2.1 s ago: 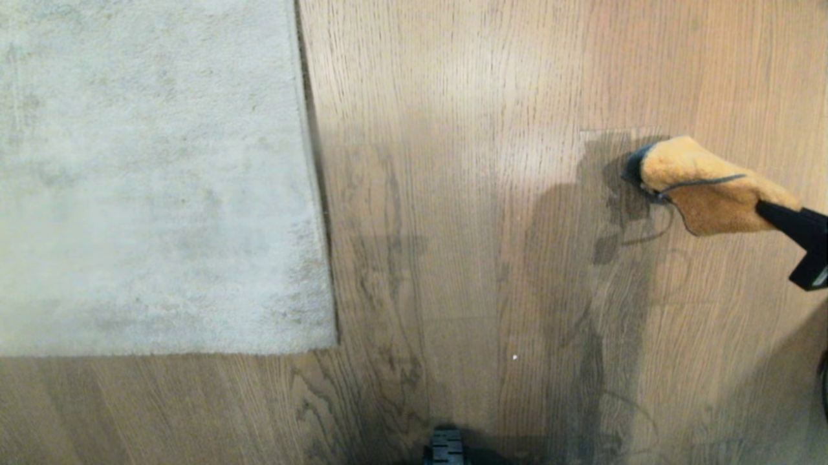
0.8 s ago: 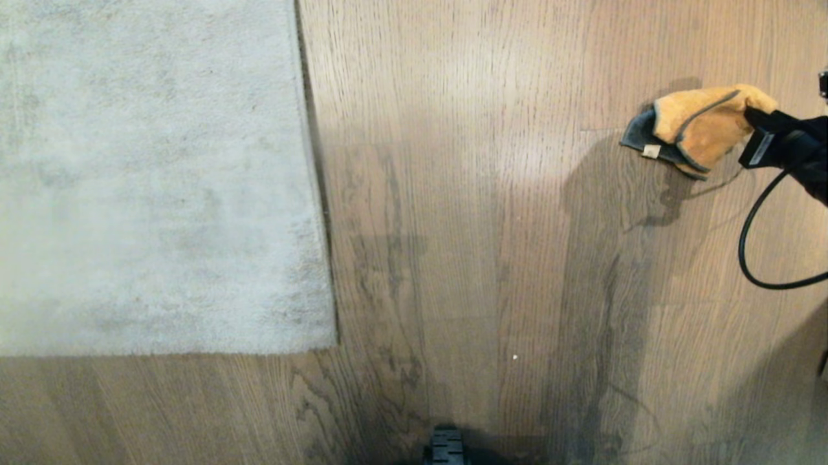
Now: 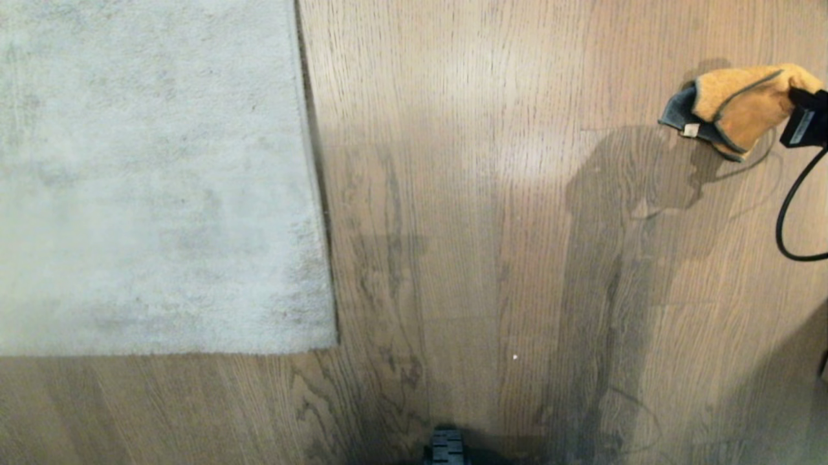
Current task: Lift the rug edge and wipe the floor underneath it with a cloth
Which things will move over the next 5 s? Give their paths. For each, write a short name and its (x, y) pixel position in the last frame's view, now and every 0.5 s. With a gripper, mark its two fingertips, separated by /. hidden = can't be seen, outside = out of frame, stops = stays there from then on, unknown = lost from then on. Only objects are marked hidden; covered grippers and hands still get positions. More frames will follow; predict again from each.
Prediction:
robot's right gripper: outside (801, 107)/outside (786, 121)/outside (776, 152)/outside (794, 172)/(822, 169) (799, 192)/(801, 192) (812, 234)/(815, 233) (823, 291)/(825, 291) outside outside outside

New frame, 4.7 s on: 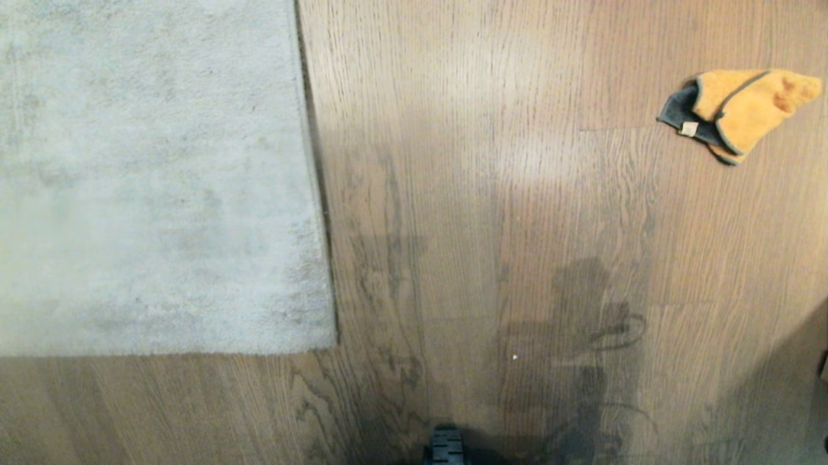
orange and gray cloth: (736, 112) (736, 112) (736, 112) (736, 112) (736, 112) (736, 112) (736, 112) (736, 112) (733, 115) (707, 131) (682, 147)

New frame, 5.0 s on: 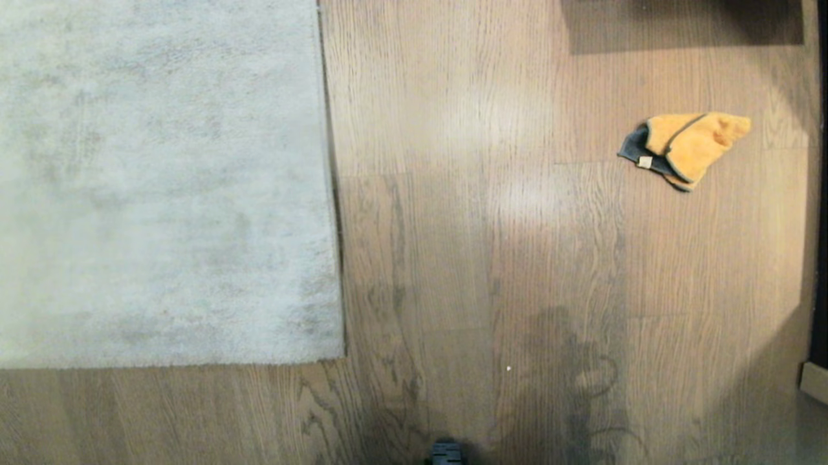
orange and gray cloth: (682, 147) (654, 171) (631, 195) (613, 215) (599, 235) (588, 256) (579, 275) (573, 295) (568, 314) (564, 329) (563, 336)

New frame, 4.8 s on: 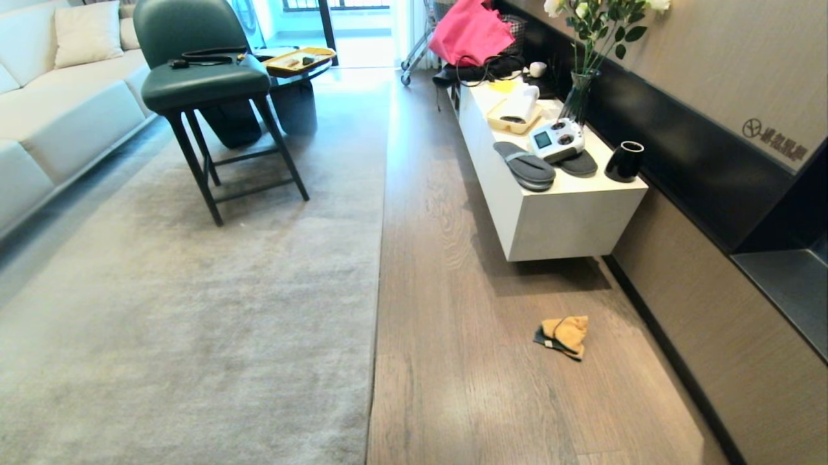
orange and gray cloth: (563, 336) (563, 337) (563, 339) (563, 340) (563, 340) (563, 340) (563, 340) (563, 340) (562, 342) (560, 344) (556, 353)

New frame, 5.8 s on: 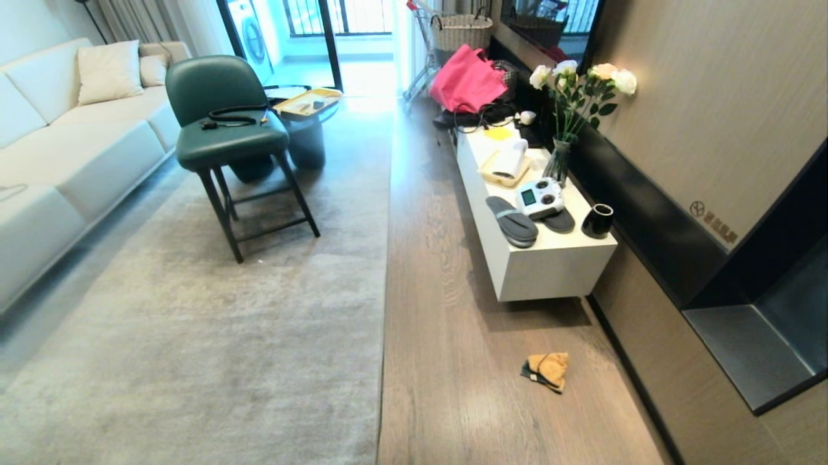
orange and gray cloth: (547, 371) (542, 379) (538, 385) (536, 389) stops

